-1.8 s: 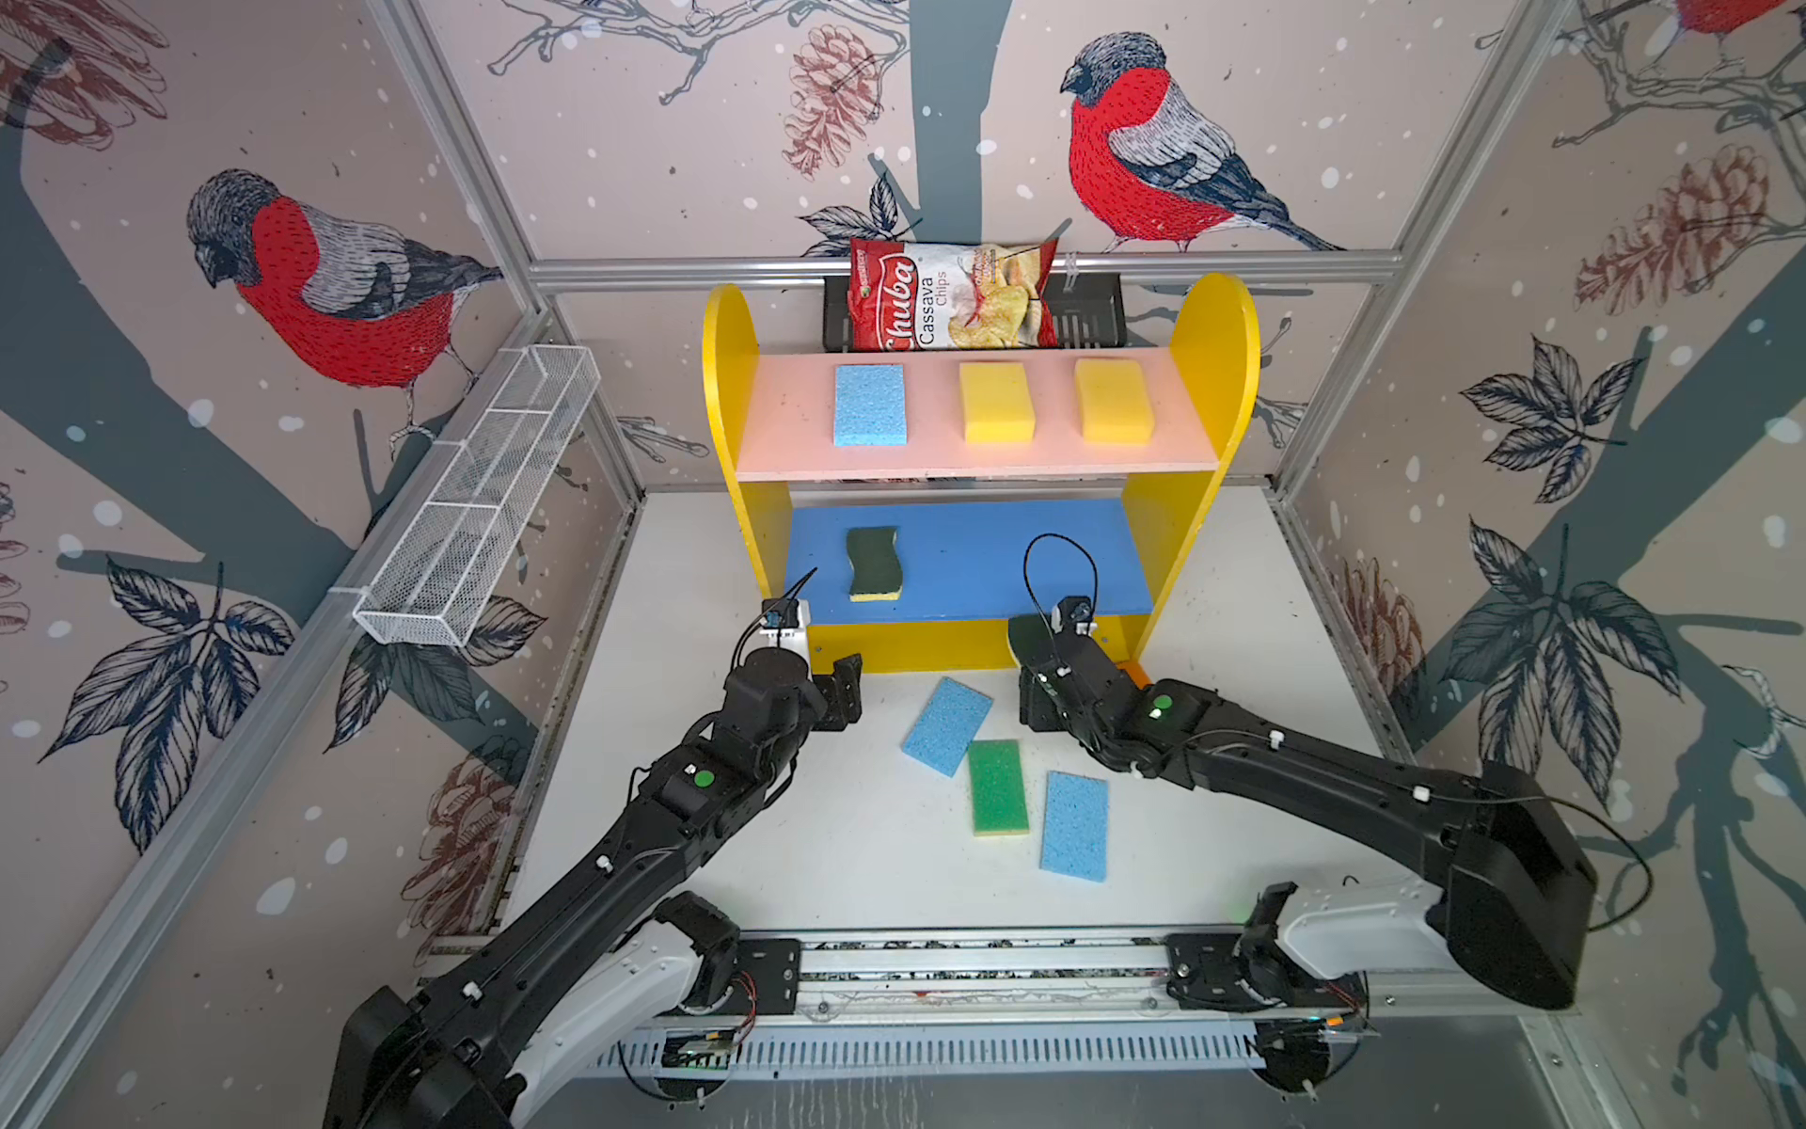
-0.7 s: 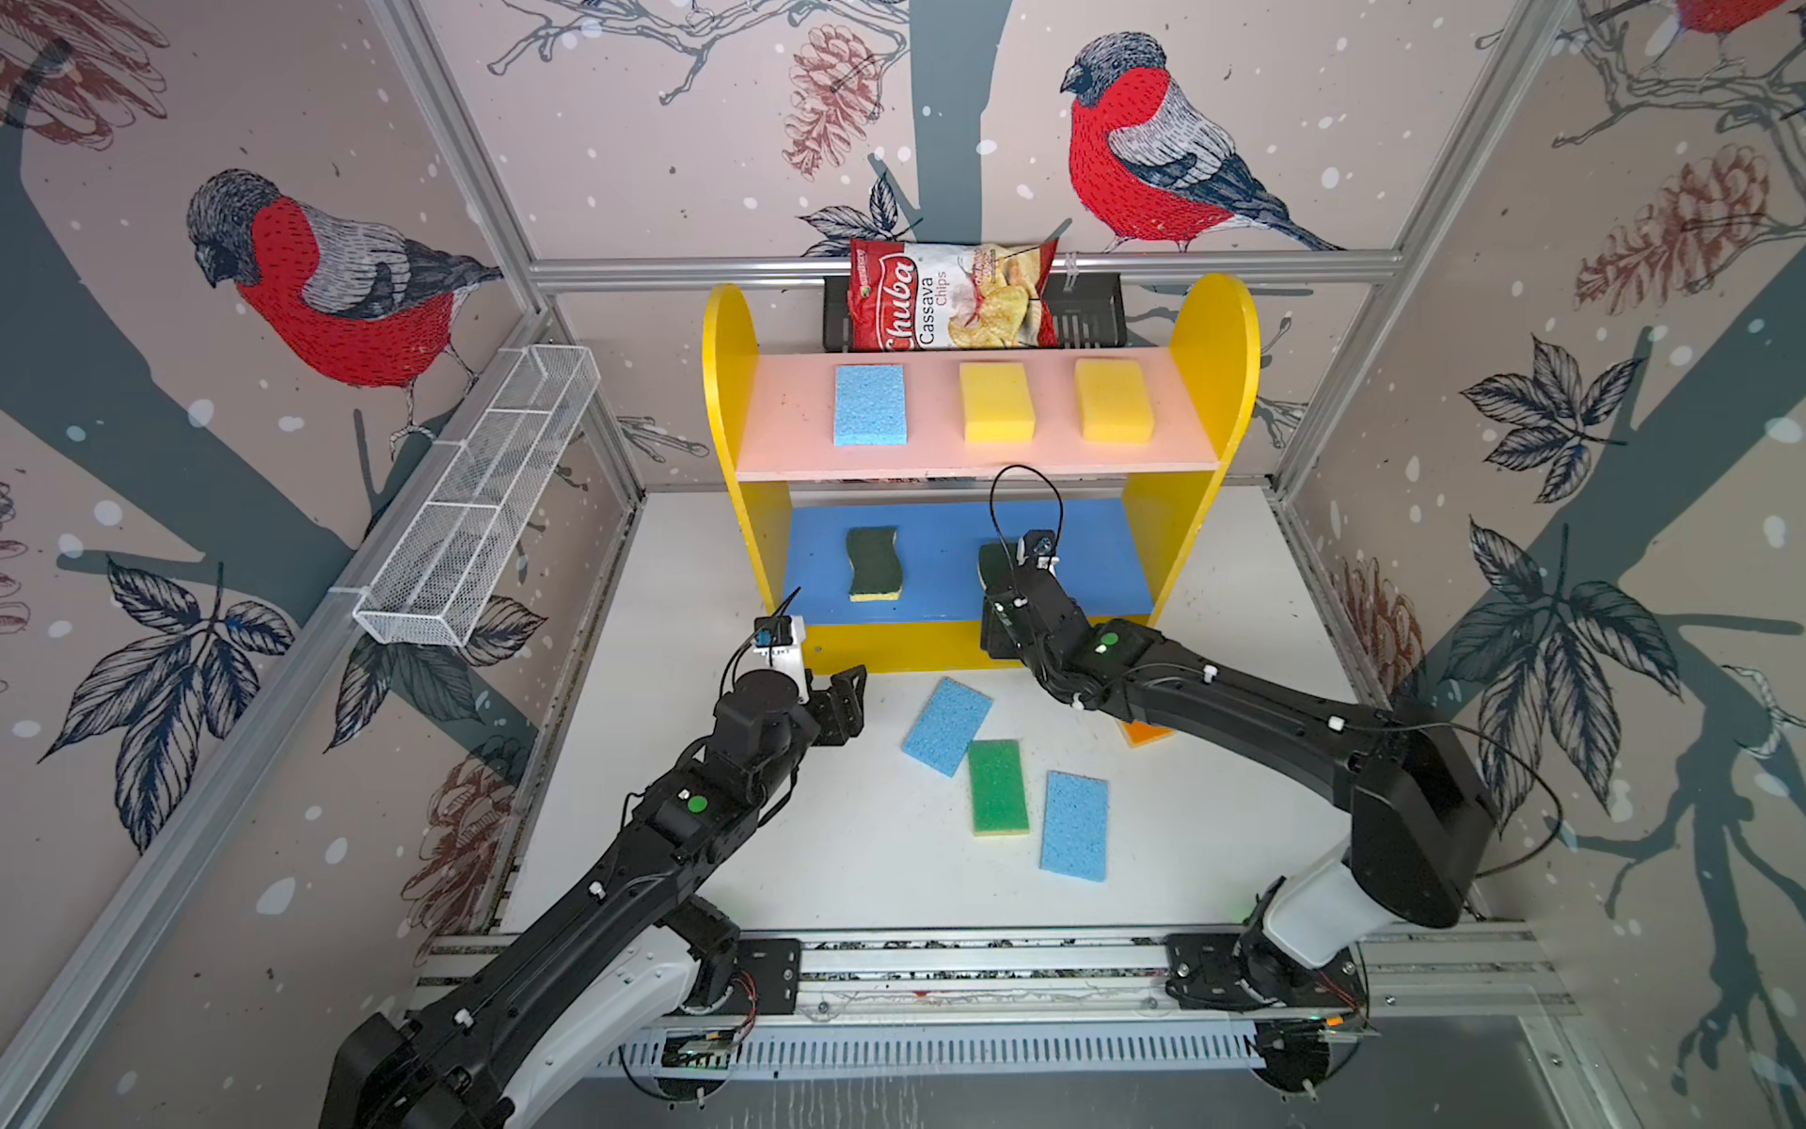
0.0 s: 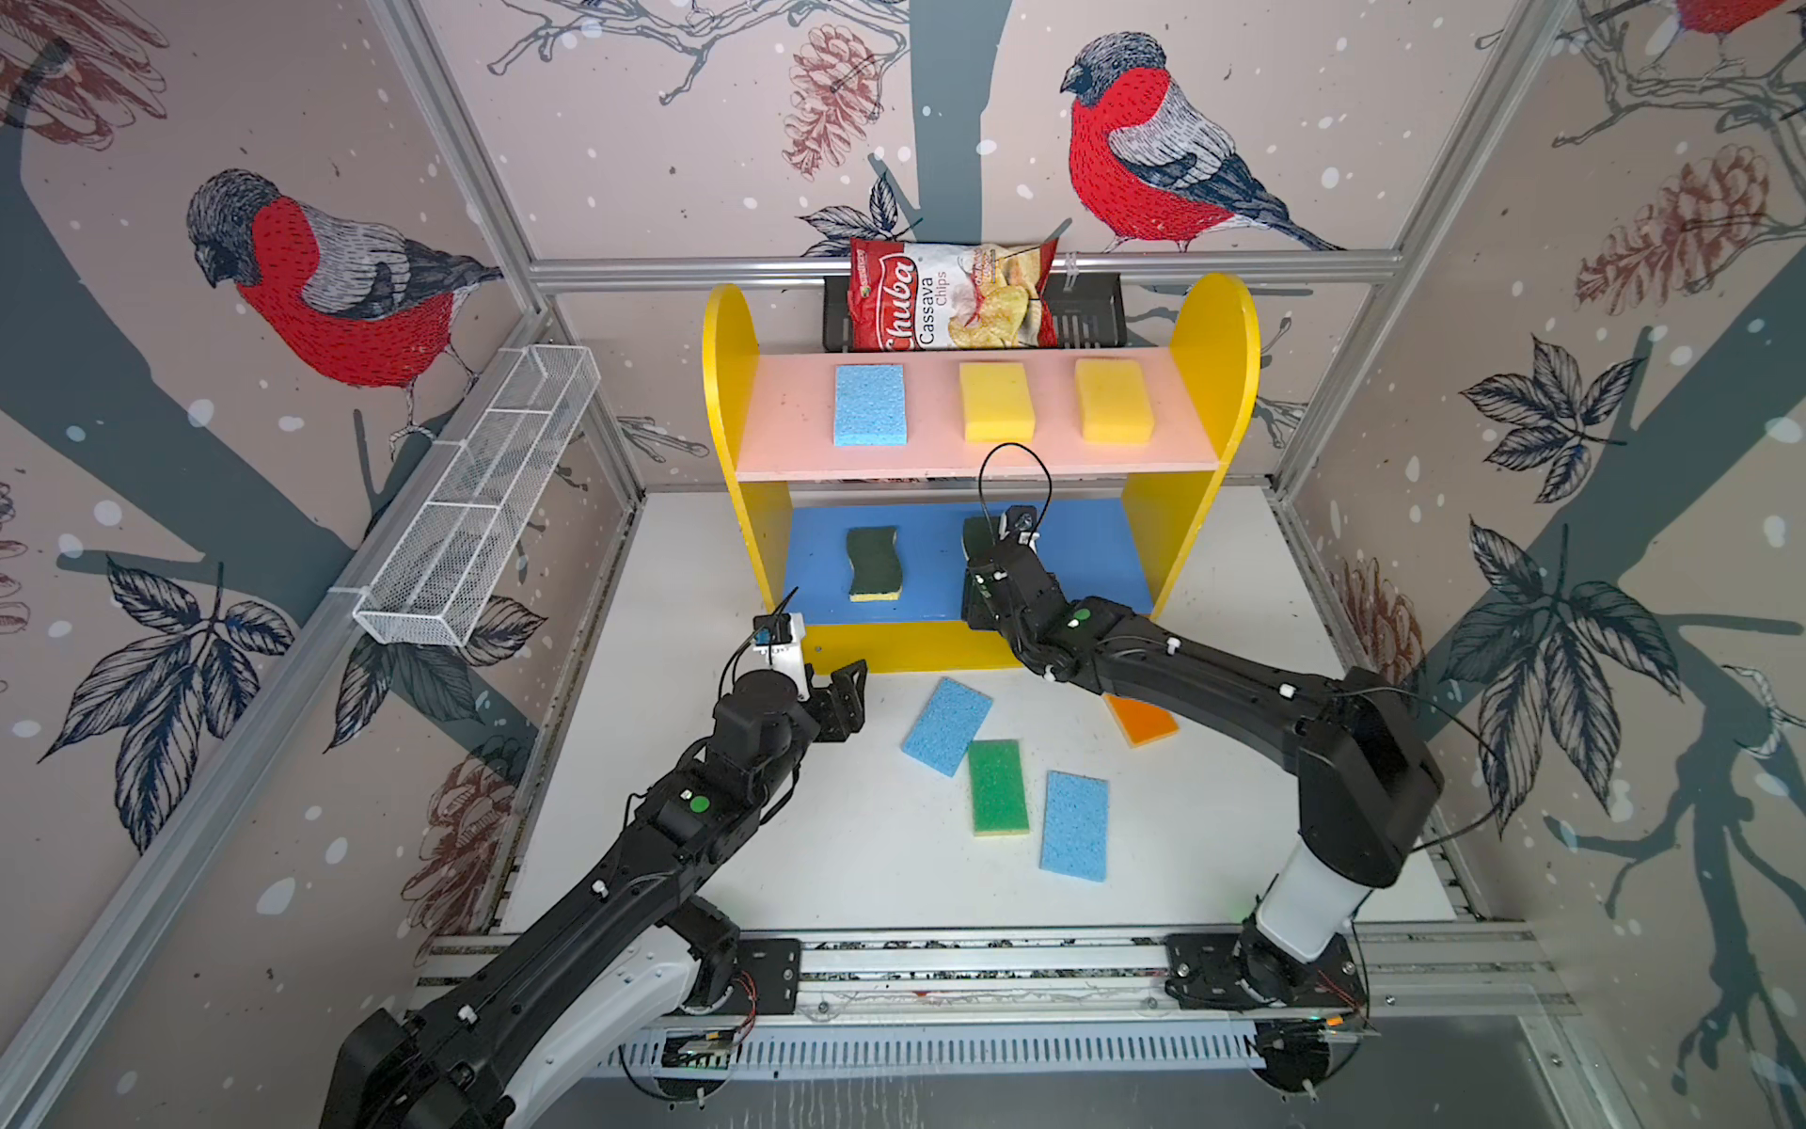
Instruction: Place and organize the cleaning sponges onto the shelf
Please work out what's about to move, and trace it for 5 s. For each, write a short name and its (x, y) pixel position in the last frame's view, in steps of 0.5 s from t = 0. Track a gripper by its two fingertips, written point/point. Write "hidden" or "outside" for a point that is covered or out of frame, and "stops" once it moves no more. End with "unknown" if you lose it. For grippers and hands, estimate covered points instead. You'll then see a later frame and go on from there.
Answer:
robot's right gripper: (970, 577)/(1018, 579) (968, 575)/(1015, 577) (968, 571)/(1015, 574) (962, 568)/(1011, 571) (959, 566)/(1013, 570) (960, 570)/(1018, 573) (968, 593)/(1029, 593) (1009, 630)/(1073, 631) (1082, 652)/(1150, 664) (1153, 675)/(1216, 705) (1171, 684)/(1226, 718)

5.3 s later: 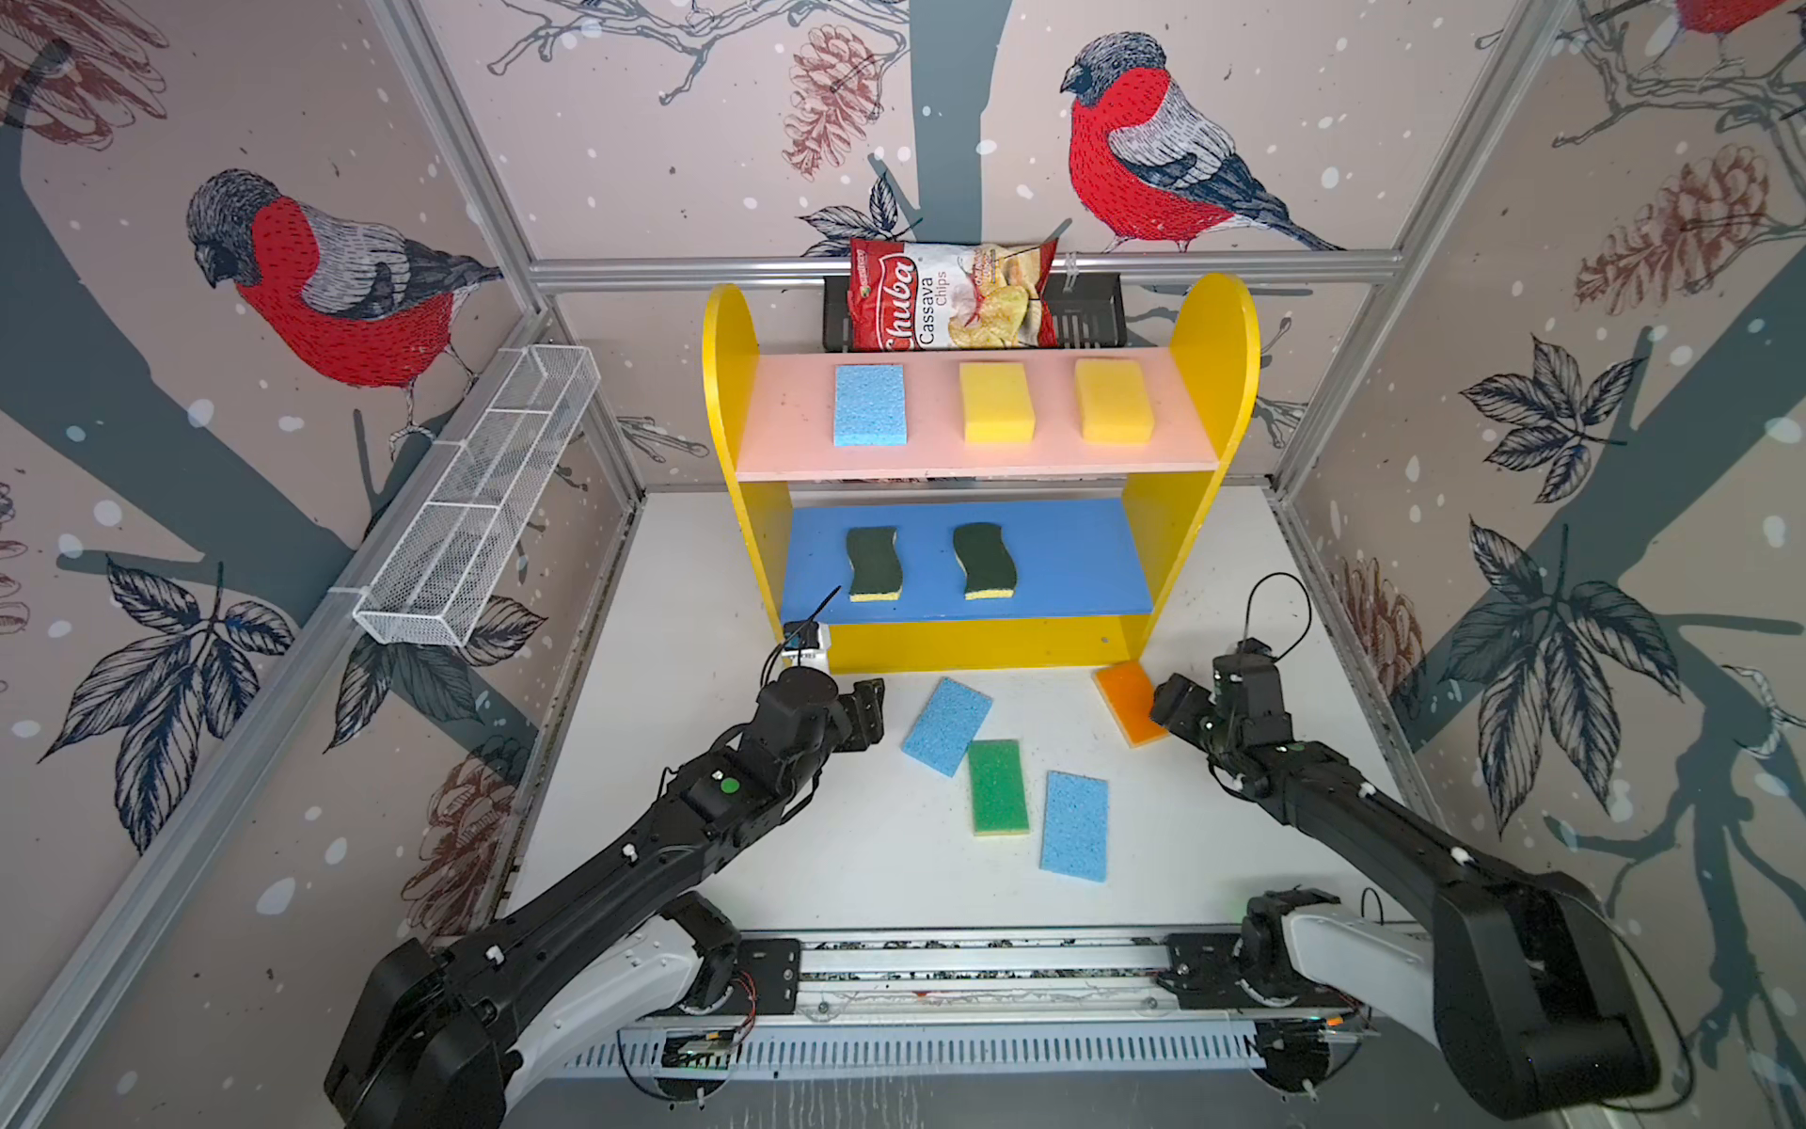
robot's right gripper: (1158, 691)/(1210, 720) (1136, 691)/(1186, 716) (1097, 694)/(1149, 710) (1062, 708)/(1120, 716) (1057, 706)/(1120, 716) (1059, 713)/(1124, 726) (1065, 717)/(1130, 732) stops

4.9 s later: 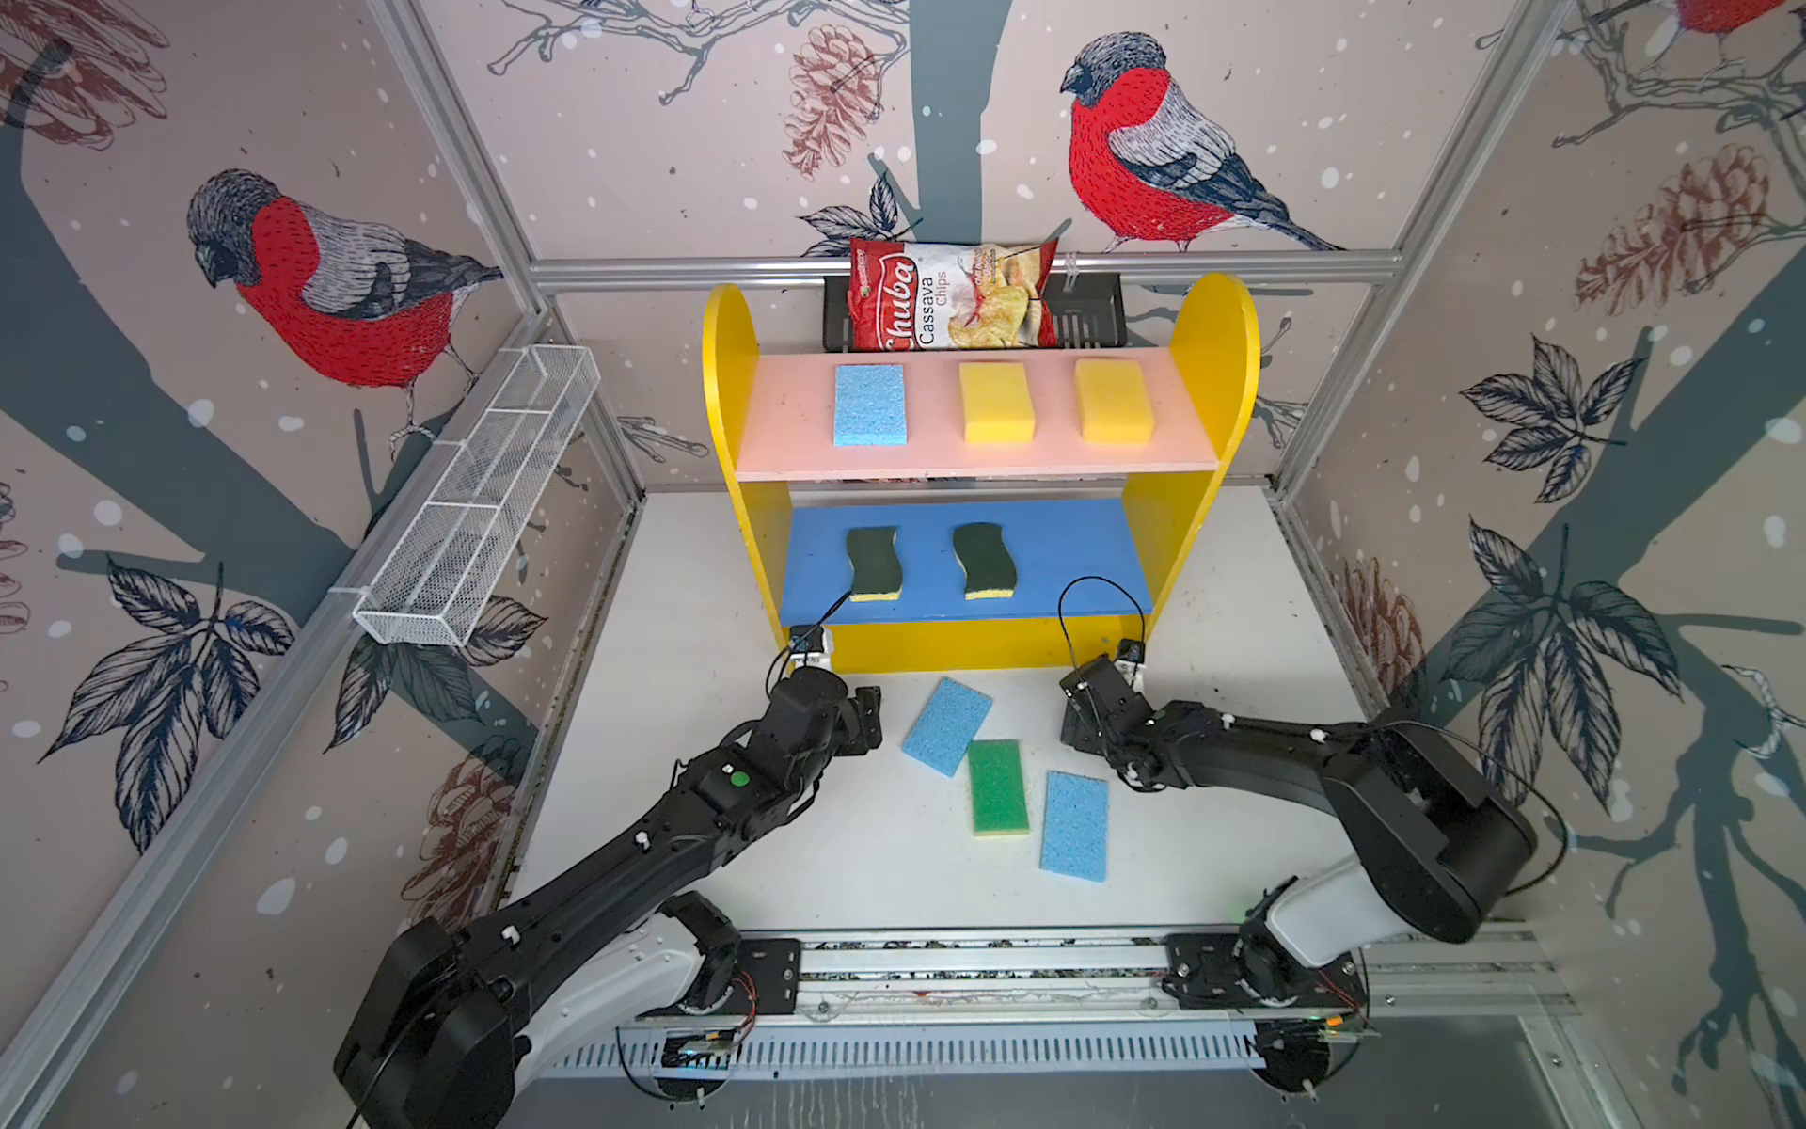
orange sponge: hidden hidden hidden hidden hidden (1098, 649) (1091, 627) (1082, 594) (1078, 571) (1079, 555) (1081, 550)
robot's right gripper: (1077, 715)/(1138, 728) (1080, 714)/(1135, 726) (1077, 720)/(1133, 729) (1080, 723)/(1125, 729) (1088, 732)/(1129, 735) (1083, 688)/(1125, 689) (1074, 662)/(1118, 661) (1067, 628)/(1110, 626) (1056, 597)/(1099, 593) (1065, 583)/(1108, 581) (1061, 577)/(1104, 574)

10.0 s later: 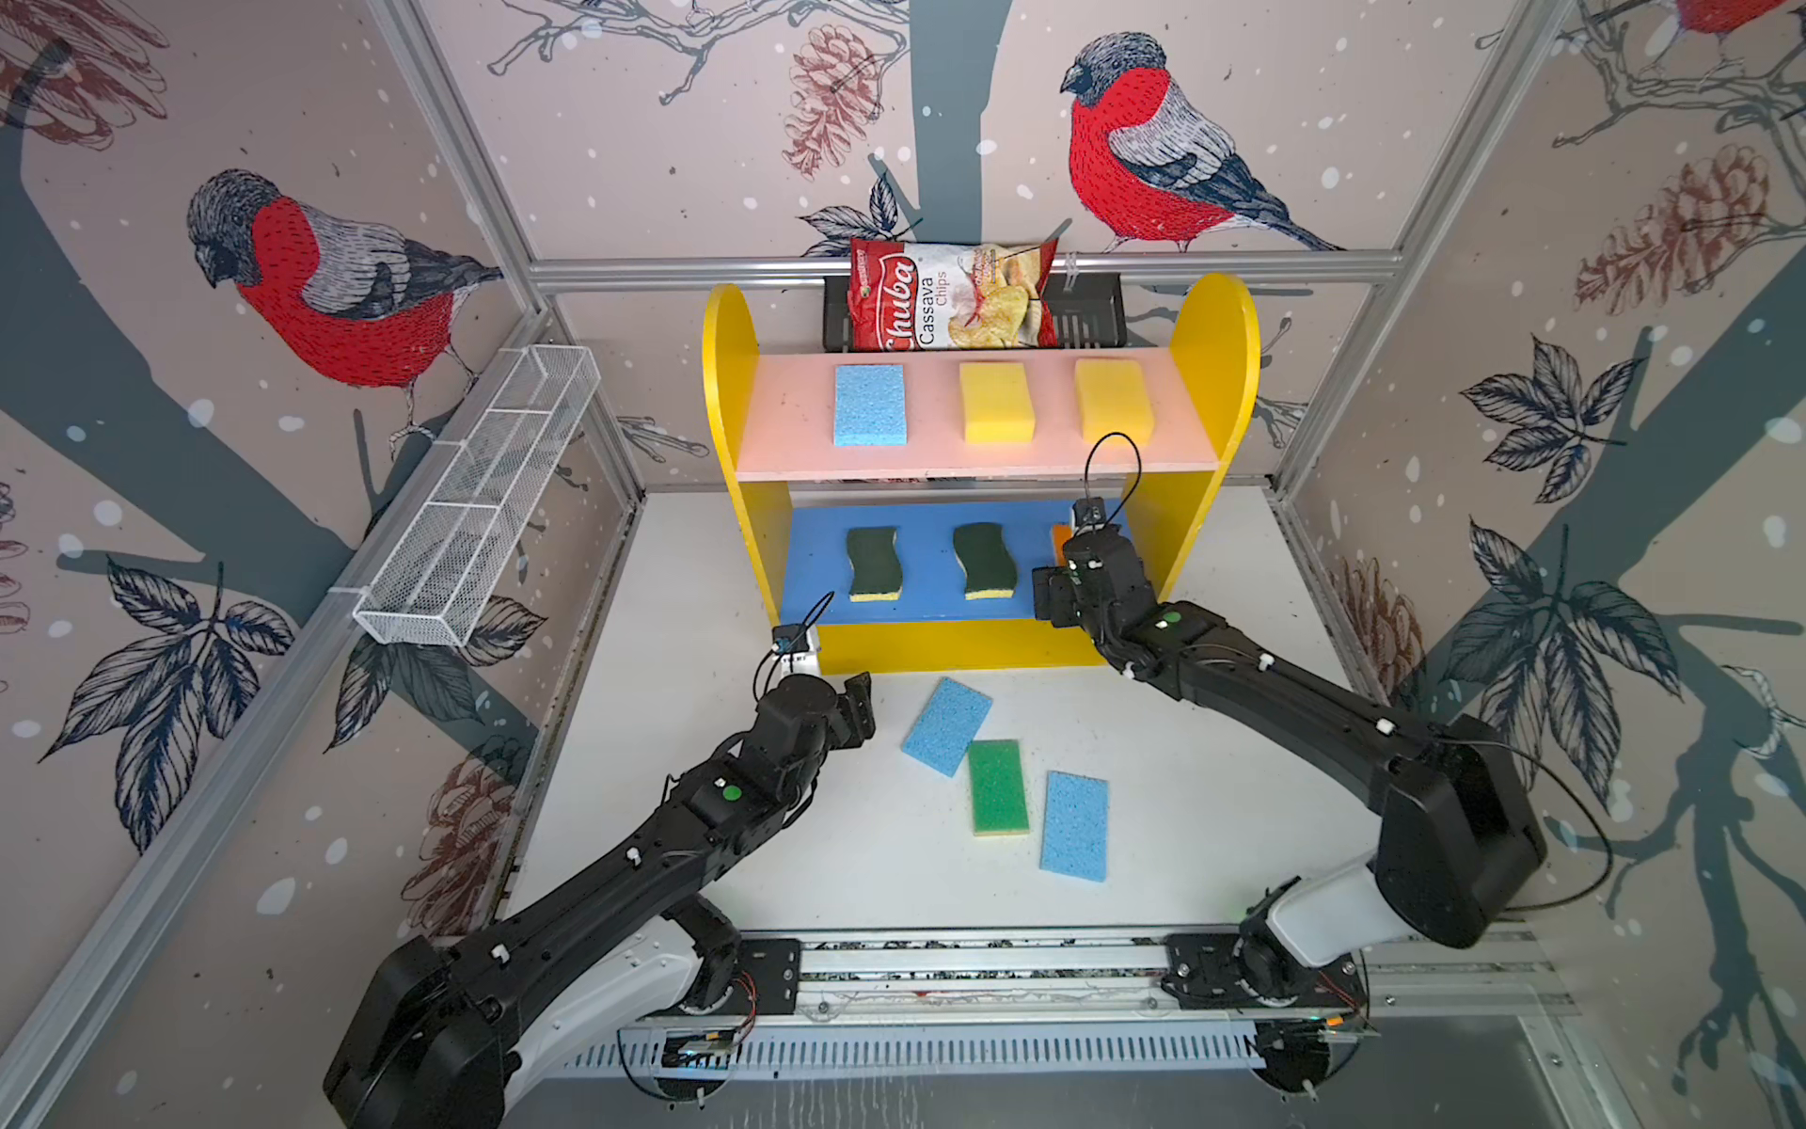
robot's left gripper: (817, 682)/(867, 677) (804, 701)/(855, 695) (809, 728)/(859, 724) (832, 758)/(880, 759) (854, 774)/(907, 787) (868, 778)/(923, 801) (898, 765)/(951, 791) (914, 755)/(967, 784) (906, 747)/(962, 776) (922, 734)/(980, 764) (926, 745)/(969, 772)
robot's right gripper: (1041, 573)/(1106, 566) (1047, 599)/(1113, 591) (1066, 653)/(1131, 649) (1071, 682)/(1134, 682) (1087, 679)/(1150, 685) (1092, 679)/(1155, 686) (1096, 681)/(1159, 689) (1102, 684)/(1165, 694) stops

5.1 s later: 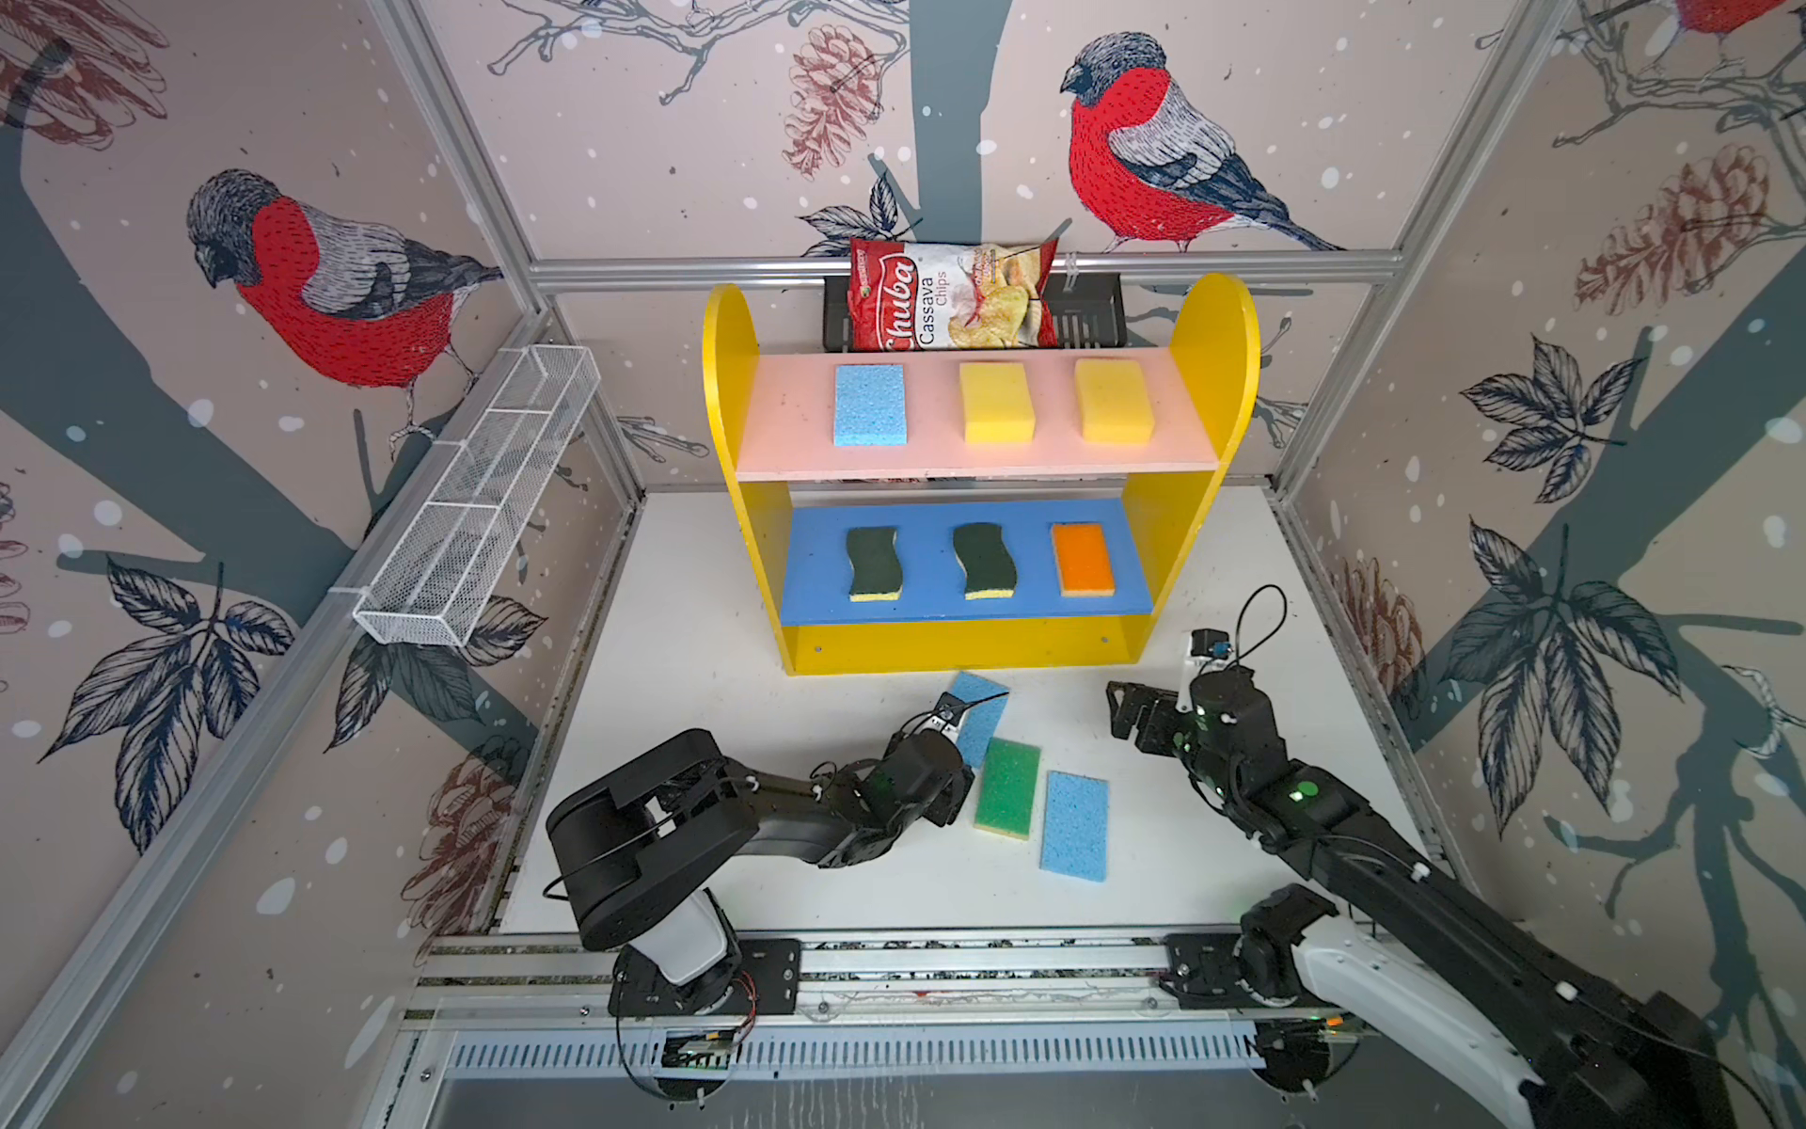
light blue sponge: (968, 717) (968, 717) (968, 717) (971, 717) (971, 717) (966, 721) (954, 731) (895, 739) (889, 742) stops
robot's left gripper: (925, 747)/(966, 772) (900, 746)/(953, 773) (920, 749)/(976, 786) (931, 745)/(989, 780) (937, 735)/(995, 767) (937, 728)/(987, 753) (922, 744)/(961, 764) (868, 769)/(911, 778) (859, 773)/(919, 779) (859, 774)/(920, 783) (855, 776)/(901, 777)

